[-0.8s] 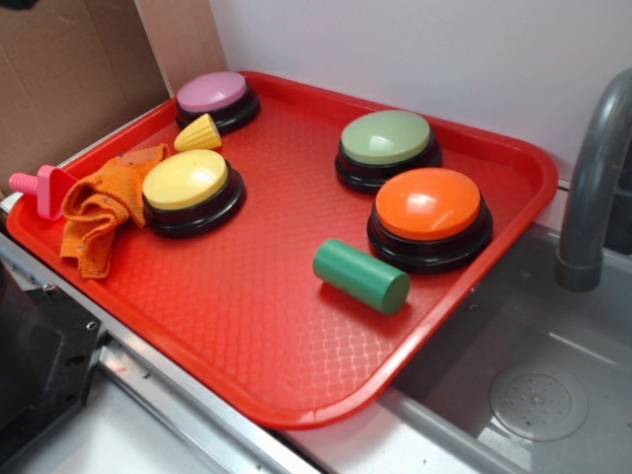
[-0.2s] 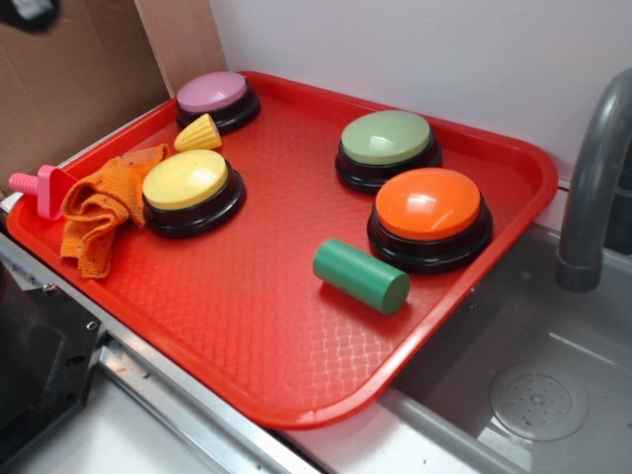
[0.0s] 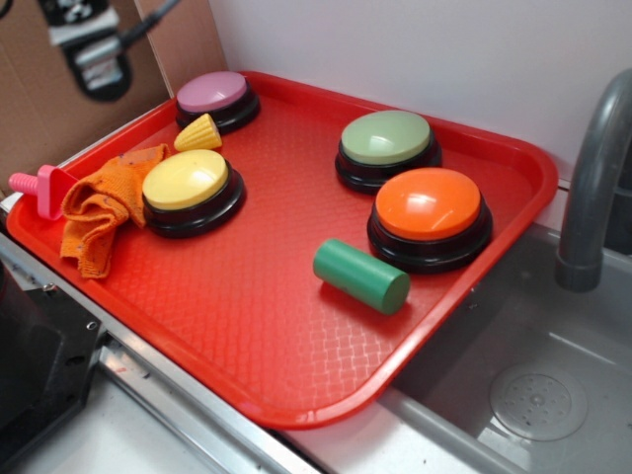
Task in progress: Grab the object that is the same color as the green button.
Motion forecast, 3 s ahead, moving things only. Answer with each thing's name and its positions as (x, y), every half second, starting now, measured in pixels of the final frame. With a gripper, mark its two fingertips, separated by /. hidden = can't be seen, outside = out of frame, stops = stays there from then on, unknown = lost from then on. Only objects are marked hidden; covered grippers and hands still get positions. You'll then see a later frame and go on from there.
green cylinder: (361, 276) (361, 276) (361, 276) (361, 276) (359, 282) (358, 289) (360, 294)
robot's right gripper: (96, 35)/(113, 75) (236, 114)/(205, 181) (329, 198)/(267, 259) (364, 240)/(302, 297) (374, 255)/(314, 311) (364, 281)/(306, 337) (360, 287)/(319, 331)

